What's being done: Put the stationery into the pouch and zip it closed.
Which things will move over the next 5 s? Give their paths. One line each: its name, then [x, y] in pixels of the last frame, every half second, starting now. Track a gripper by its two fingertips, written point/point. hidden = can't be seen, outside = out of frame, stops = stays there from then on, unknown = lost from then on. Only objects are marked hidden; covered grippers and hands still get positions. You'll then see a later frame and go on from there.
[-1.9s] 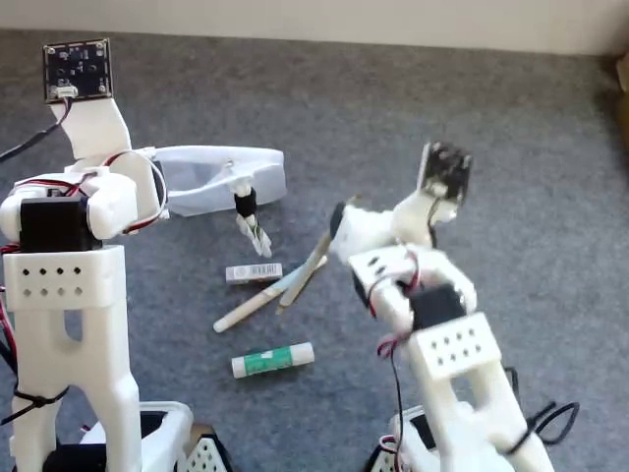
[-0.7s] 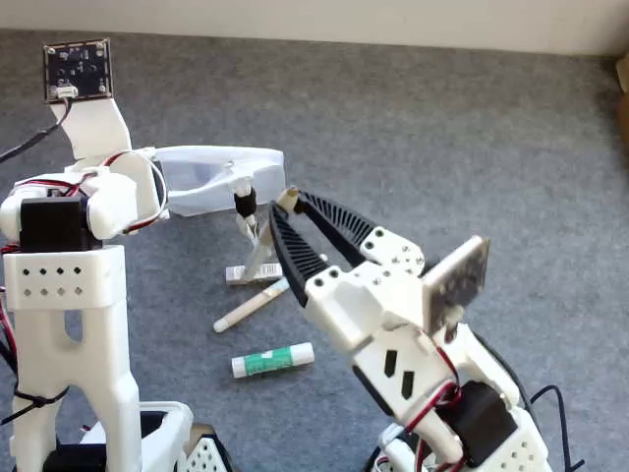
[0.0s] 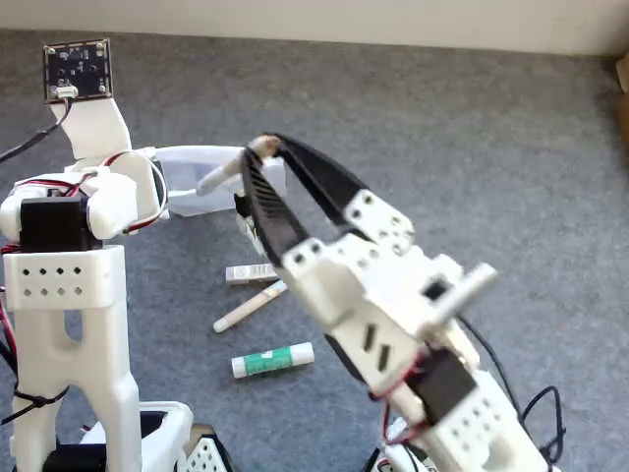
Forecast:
tan pen: [235, 167] [215, 154] [215, 155] hidden hidden hidden hidden hidden hidden hidden hidden
right gripper: [247, 149]/[270, 136] [206, 138]/[226, 124] [206, 137]/[236, 112] [210, 136]/[253, 94] [224, 151]/[267, 111] [260, 188]/[299, 154] [277, 233]/[310, 202] [265, 289]/[291, 257] [254, 345]/[273, 313] [248, 378]/[260, 348] [248, 376]/[255, 352]

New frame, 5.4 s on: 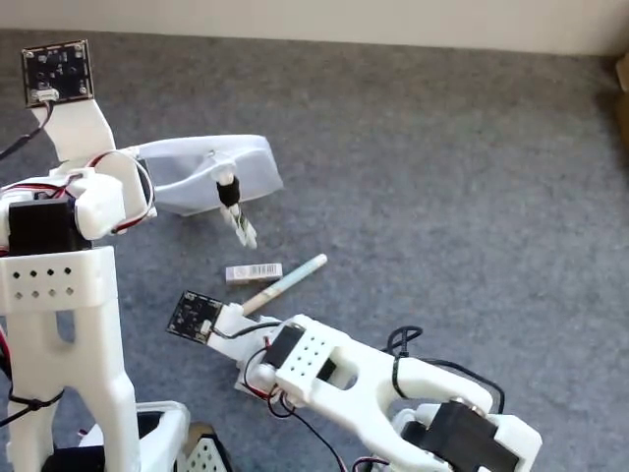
green and white glue stick: hidden hidden hidden hidden [222, 296] [206, 263] [187, 209] [187, 175] [173, 141] [152, 125] [164, 139]
right gripper: [248, 375]/[252, 355] [239, 363]/[246, 342] [230, 351]/[240, 330] [210, 327]/[227, 304] [190, 296]/[213, 272] [175, 261]/[201, 236] [159, 205]/[190, 180] [159, 166]/[190, 145] [145, 134]/[179, 112] [127, 116]/[160, 97] [133, 120]/[166, 97]

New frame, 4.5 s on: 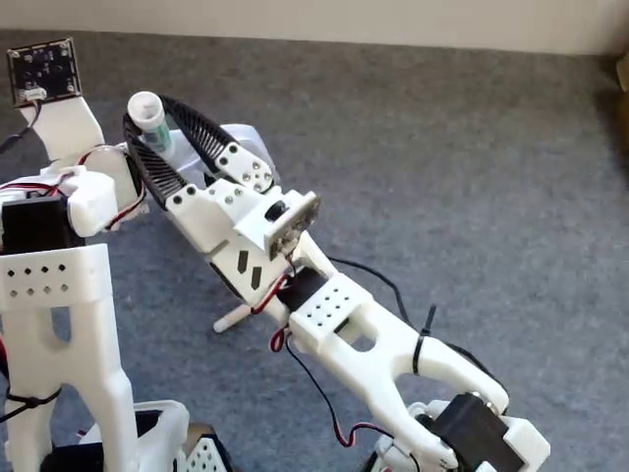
translucent white zipper pouch: [202, 165] [203, 167] [203, 169] [203, 171] [203, 173] [203, 176] [216, 184] [216, 181] [209, 175] stops
green and white glue stick: [152, 125] [164, 139] [176, 154] [176, 184] [159, 239] [142, 293] [139, 304] stops
left gripper: [137, 182]/[136, 173] [138, 182]/[137, 173] [140, 182]/[139, 173] [140, 182]/[139, 173] [139, 182]/[139, 173] [139, 182]/[138, 173] [153, 184]/[153, 175] [156, 184]/[156, 175] [149, 182]/[148, 174] stops
right gripper: [127, 116]/[160, 97] [133, 120]/[166, 97] [140, 124]/[172, 97] [156, 128]/[187, 101] [186, 133]/[218, 112] [216, 138]/[248, 122] [250, 172]/[268, 160] [280, 205]/[290, 192] [290, 231]/[308, 212] [295, 249]/[316, 229] [297, 253]/[315, 241]

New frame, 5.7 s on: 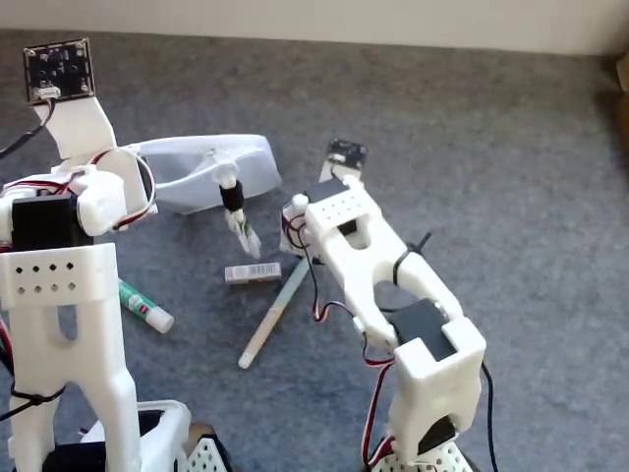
pastel blue and peach pen: [276, 310] [282, 285] [287, 261] [277, 215] [258, 149] [237, 123] [215, 107] [210, 118] [206, 134] [199, 152] [190, 170]
right gripper: [300, 259]/[313, 259] [302, 233]/[316, 230] [305, 207]/[319, 202] [307, 158]/[326, 157] [302, 101]/[323, 97] [272, 78]/[293, 71] [237, 65]/[257, 54] [219, 79]/[238, 67] [207, 103]/[225, 91] [206, 105]/[240, 85] [208, 103]/[262, 71]

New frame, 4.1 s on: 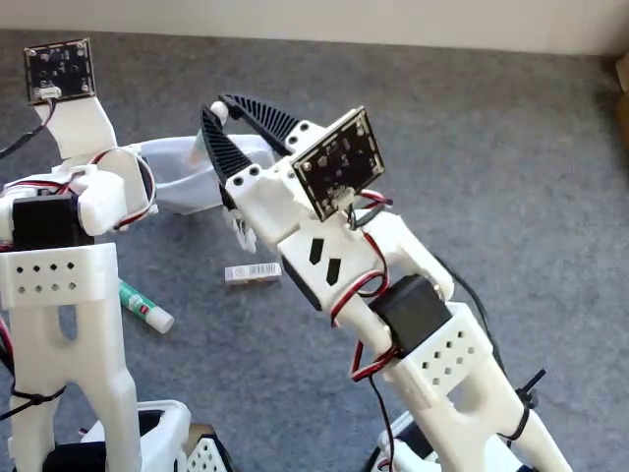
translucent white zipper pouch: [207, 173] [207, 173] [207, 173] [185, 167] [177, 163] [174, 160] [172, 158] [172, 158] [172, 158] [175, 158] [179, 158]
pastel blue and peach pen: [205, 137] [197, 155] [188, 174] hidden hidden hidden hidden hidden hidden hidden hidden
left gripper: [146, 182]/[145, 173] [146, 182]/[145, 173] [146, 182]/[145, 173] [117, 183]/[115, 175] [105, 183]/[102, 174] [98, 182]/[95, 173] [94, 181]/[90, 172] [94, 181]/[90, 172] [94, 181]/[90, 172] [99, 179]/[95, 170] [105, 177]/[102, 168]
right gripper: [204, 107]/[222, 96] [207, 105]/[244, 83] [209, 103]/[266, 69] [227, 93]/[288, 59] [236, 159]/[284, 127] [242, 245]/[275, 215] [240, 293]/[262, 265] [231, 287]/[249, 262] [231, 284]/[240, 264] [233, 289]/[242, 271] [237, 297]/[247, 279]

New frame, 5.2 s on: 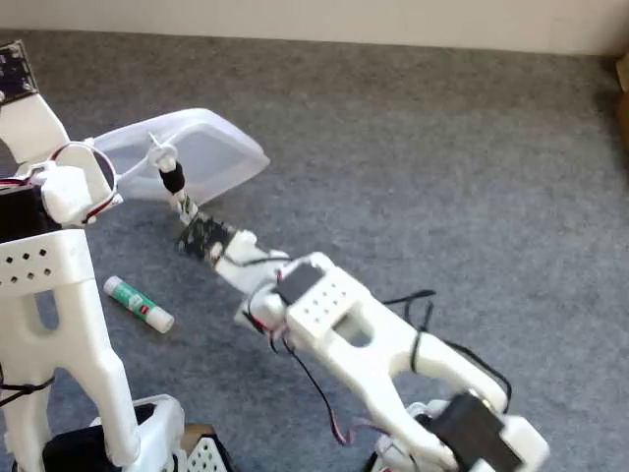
translucent white zipper pouch: [181, 158] [197, 165] [206, 173] [206, 181] [206, 182] [206, 181] [206, 185] stops
small box with barcode: hidden hidden [236, 274] [217, 251] [204, 230] [198, 213] [196, 207] [193, 203] [192, 200] [184, 177] [165, 180]
left gripper: [107, 176]/[104, 167] [132, 177]/[131, 168] [149, 185]/[148, 176] [150, 198]/[149, 189] stops
right gripper: [238, 300]/[249, 282] [221, 286]/[236, 267] [202, 265]/[221, 246] [181, 238]/[200, 218] [166, 215]/[187, 195] [161, 196]/[182, 177] [159, 190]/[180, 171] [158, 187]/[178, 168] [157, 184]/[177, 165] [162, 180]/[195, 147] [162, 181]/[171, 175]

